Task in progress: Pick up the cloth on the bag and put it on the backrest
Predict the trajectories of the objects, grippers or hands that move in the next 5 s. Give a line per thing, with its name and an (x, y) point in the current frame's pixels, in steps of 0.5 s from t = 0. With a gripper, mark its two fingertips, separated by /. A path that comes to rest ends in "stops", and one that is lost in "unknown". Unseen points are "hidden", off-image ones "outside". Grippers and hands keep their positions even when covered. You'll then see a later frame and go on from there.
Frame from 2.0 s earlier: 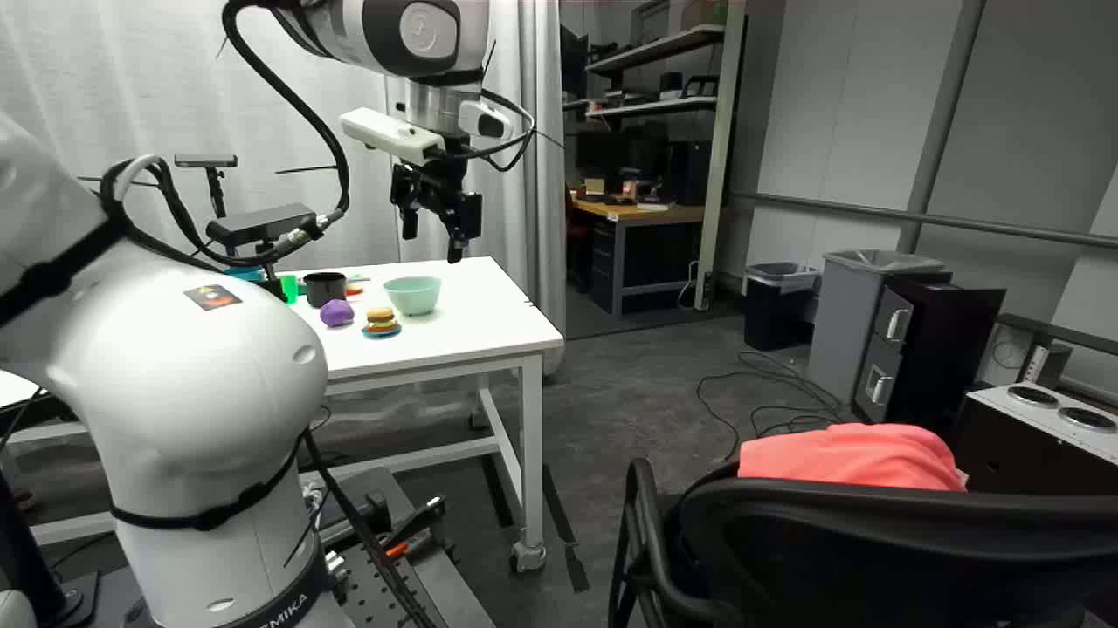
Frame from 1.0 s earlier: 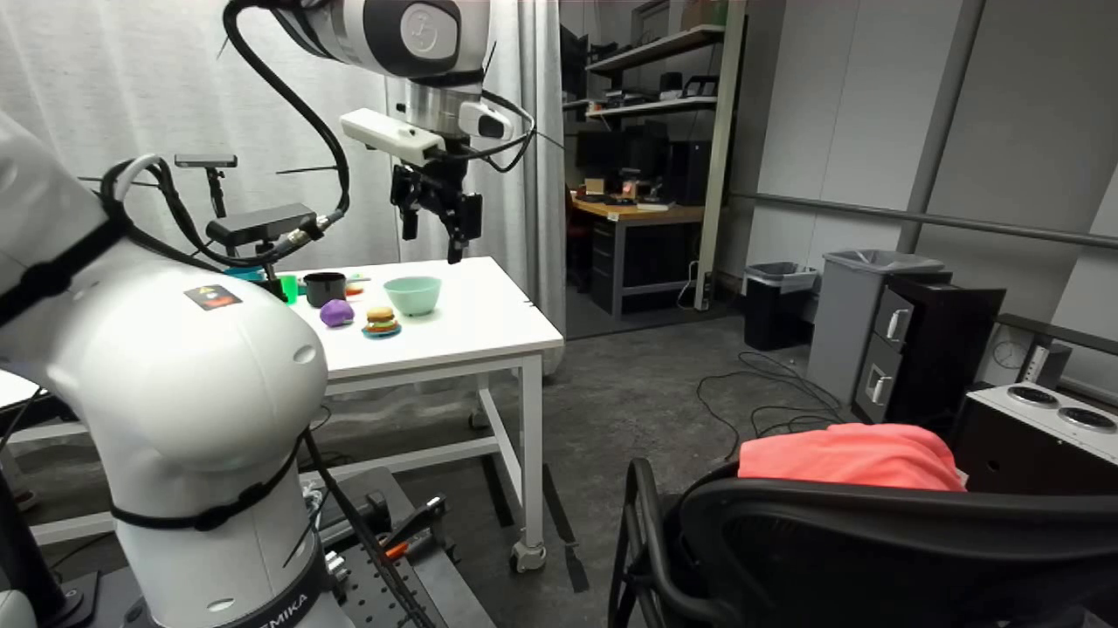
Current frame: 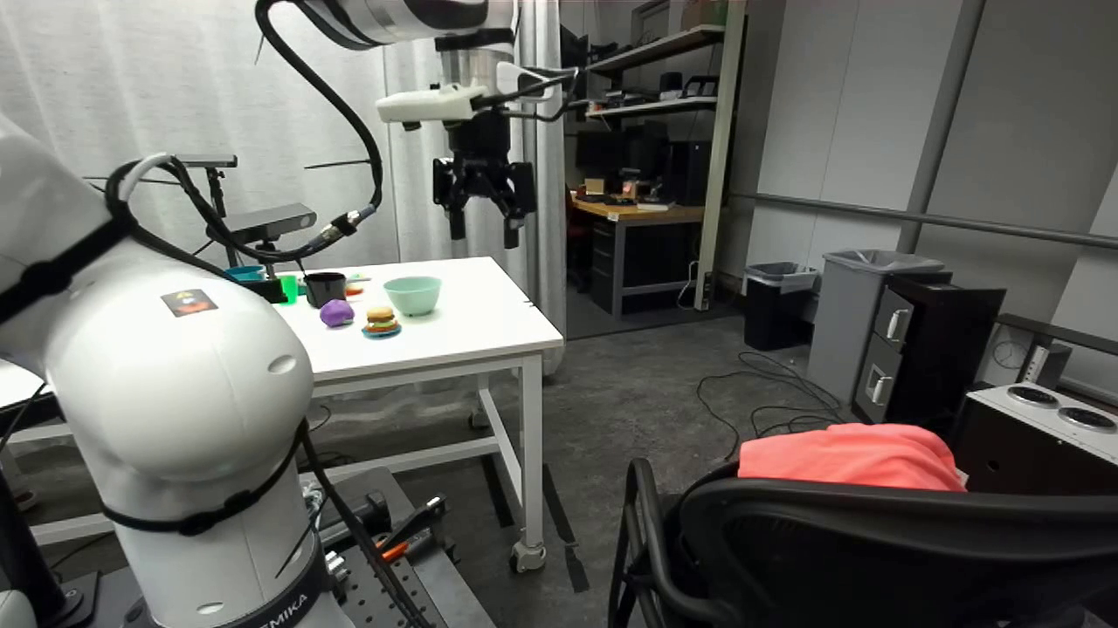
gripper: (509, 247)/(460, 239) (589, 208)/(530, 215) (608, 199)/(546, 209) (611, 202)/(549, 212) (705, 249)/(639, 252) (759, 312)/(695, 303) (779, 361)/(721, 347) (797, 407)/(740, 389) (806, 425)/(751, 404) (805, 425)/(751, 404) (806, 438)/(753, 414)

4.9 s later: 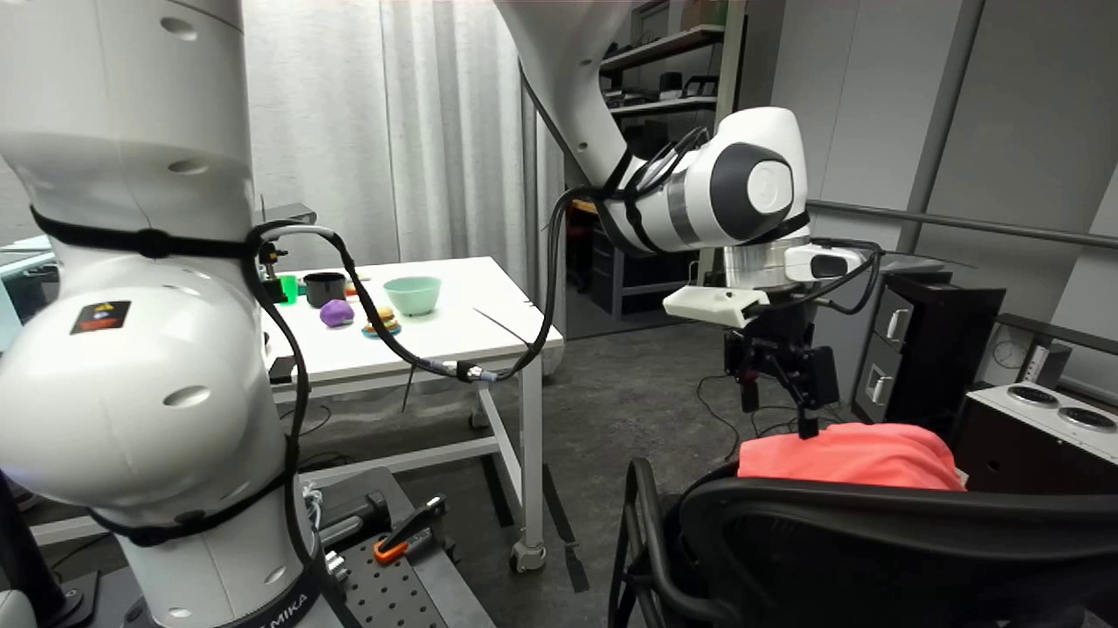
coral pink cloth: (851, 467) (851, 467) (852, 467) (854, 465) (853, 425) (870, 382) (909, 350) (958, 333) (1001, 330) (1039, 361) (1050, 419)
gripper: (805, 435)/(752, 411) (797, 451)/(749, 426) (793, 468)/(767, 453) (789, 448)/(788, 447) (834, 346)/(833, 346) (901, 231)/(900, 231) (978, 139)/(977, 139) (1060, 85)/(1060, 85) outside outside outside

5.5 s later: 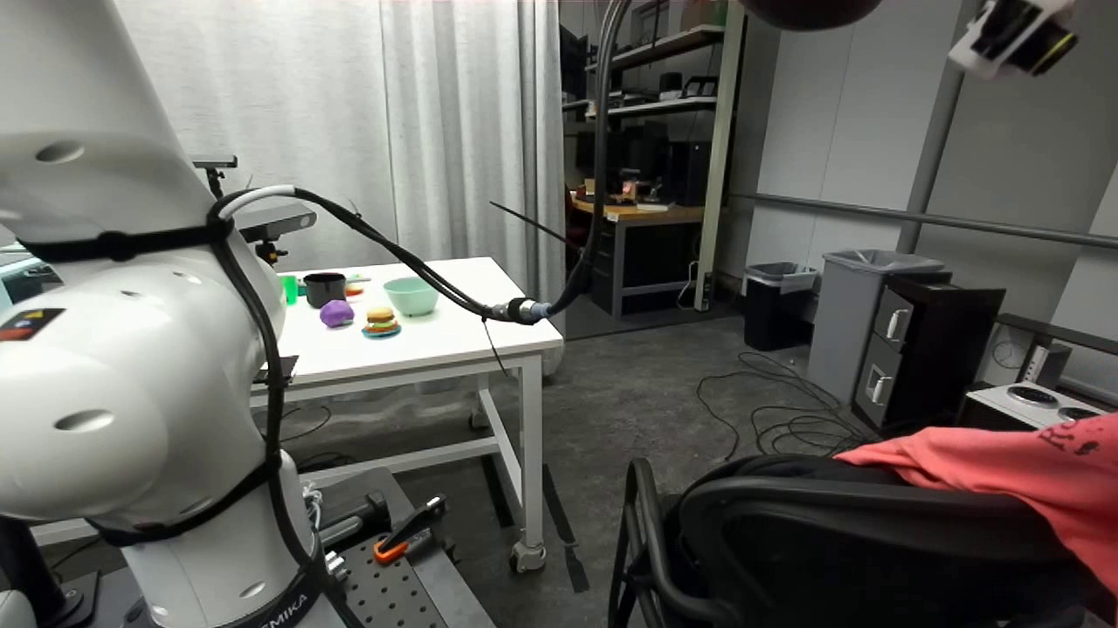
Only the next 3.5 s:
coral pink cloth: (1048, 481) (1022, 511) (1022, 529) stops
gripper: outside outside outside outside outside outside outside/(1063, 245) (1115, 253)/(1034, 226)

